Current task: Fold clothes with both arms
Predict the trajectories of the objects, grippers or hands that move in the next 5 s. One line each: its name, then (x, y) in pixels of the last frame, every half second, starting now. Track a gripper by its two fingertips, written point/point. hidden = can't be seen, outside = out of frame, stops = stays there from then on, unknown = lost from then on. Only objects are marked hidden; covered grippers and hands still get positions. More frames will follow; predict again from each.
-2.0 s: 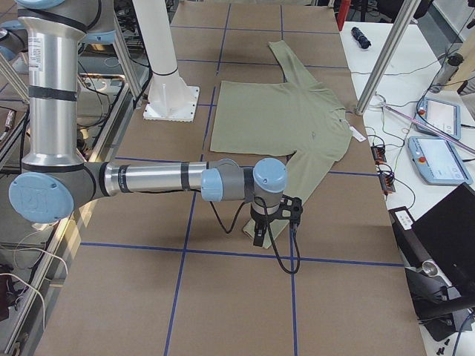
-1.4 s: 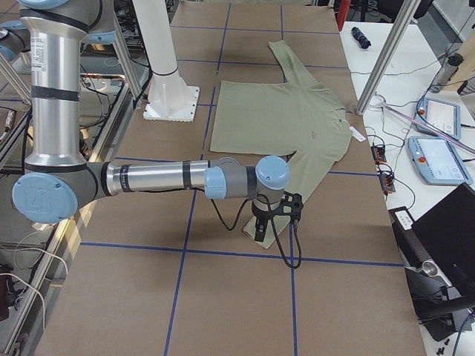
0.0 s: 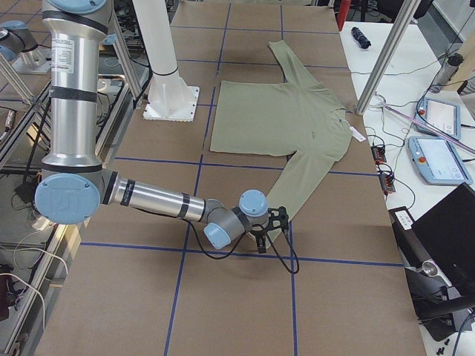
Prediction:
olive green long-sleeve shirt: (284, 128) (284, 128) (284, 128) (284, 128) (285, 126) (285, 124) (284, 121) (282, 118) stops
robot's right gripper: (260, 226)/(263, 248) (256, 227)/(259, 248) (255, 227)/(257, 244) (257, 230)/(258, 235) (269, 218)/(269, 218) (299, 160)/(299, 161) (310, 106)/(310, 106) (287, 73)/(287, 74) (266, 80)/(266, 81) (268, 80)/(268, 80) (270, 73)/(271, 76)

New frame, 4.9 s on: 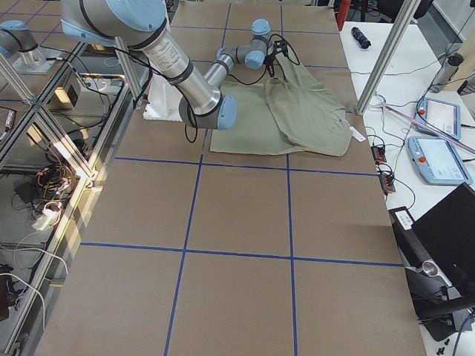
robot's left gripper: outside/(280, 2) outside/(281, 2) (285, 12)/(281, 19) (278, 29)/(277, 36) (277, 32)/(278, 40) (278, 36)/(279, 44) (278, 38)/(279, 45) stops
robot's right gripper: (271, 75)/(272, 76) (268, 66)/(270, 77) (269, 72)/(270, 84) (269, 95)/(269, 109) (270, 111)/(272, 125) (269, 128)/(274, 143) stops

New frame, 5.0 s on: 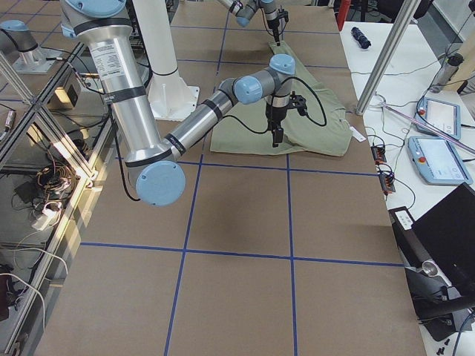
robot's left gripper: (278, 41)/(278, 46) (278, 43)/(279, 45) (278, 45)/(278, 45) (282, 46)/(282, 46) (297, 47)/(298, 48) (307, 61)/(307, 61) (283, 92)/(284, 92) (278, 111)/(278, 111) (258, 130)/(260, 131) (253, 129)/(260, 132) (264, 109)/(270, 113)
robot's right gripper: (270, 131)/(275, 146) (270, 132)/(275, 147) (272, 132)/(277, 147) (269, 142)/(274, 158) (262, 160)/(267, 179) (262, 166)/(265, 185) (262, 168)/(265, 188) (262, 167)/(265, 187) (263, 167)/(266, 186) (264, 164)/(267, 184) (264, 156)/(266, 176)

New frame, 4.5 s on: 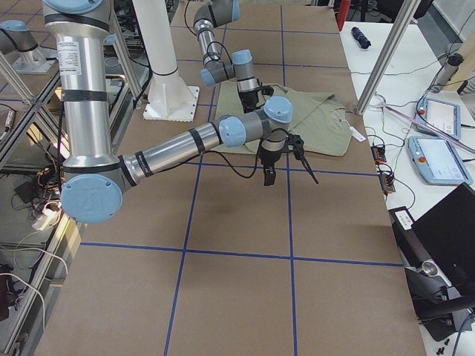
robot's left gripper: (253, 130)/(259, 133) (264, 110)/(270, 114) (261, 74)/(263, 79) (253, 50)/(253, 56) (251, 48)/(251, 53) (251, 48)/(251, 53) (251, 48)/(251, 54) (251, 48)/(251, 54) (251, 50)/(251, 56) (235, 63)/(237, 70) (228, 75)/(229, 83)
robot's right gripper: (264, 165)/(267, 184) (264, 156)/(266, 176) (257, 143)/(256, 161) (236, 136)/(234, 153) (220, 139)/(217, 153) (216, 142)/(214, 156) (215, 144)/(214, 154) (215, 146)/(214, 153) (214, 149)/(214, 149) (215, 145)/(215, 145) (215, 141)/(215, 142)

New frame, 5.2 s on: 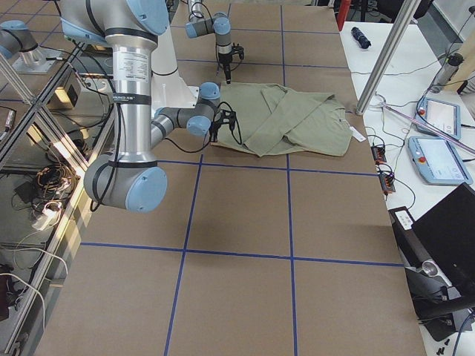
olive green long-sleeve shirt: (281, 120) (281, 120) (281, 120) (278, 119) (273, 116) (263, 114) (252, 113) (261, 115) (268, 114) (272, 113) (274, 112)
robot's left gripper: (228, 76)/(229, 84) (226, 79)/(227, 85) (226, 82)/(226, 86) (225, 84)/(225, 84) (223, 75)/(223, 75) (207, 59)/(207, 59) (200, 54)/(200, 55) (230, 50)/(230, 51) (255, 60)/(255, 60) (276, 71)/(276, 72) (289, 71)/(289, 71)
robot's right gripper: (215, 141)/(215, 142) (216, 141)/(216, 141) (216, 141)/(216, 142) (216, 141)/(216, 141) (213, 135)/(213, 136) (194, 126)/(194, 126) (198, 122)/(198, 123) (233, 121)/(233, 122) (271, 123)/(271, 123) (292, 130)/(292, 131) (298, 139)/(298, 139)

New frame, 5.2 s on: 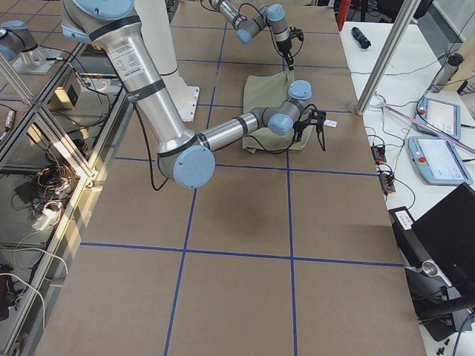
olive green long-sleeve shirt: (275, 112) (276, 113) (277, 114) (277, 114) (277, 115) (277, 116) (277, 116) (277, 116) (277, 116) (271, 119) (254, 126)
robot's right gripper: (299, 139)/(298, 140) (302, 138)/(302, 138) (304, 138)/(304, 139) (303, 138)/(303, 138) (301, 136)/(299, 142) (297, 127)/(293, 143) (266, 132)/(262, 149) (254, 138)/(249, 152) (250, 141)/(248, 149) (245, 143)/(245, 144) (217, 142)/(217, 143)

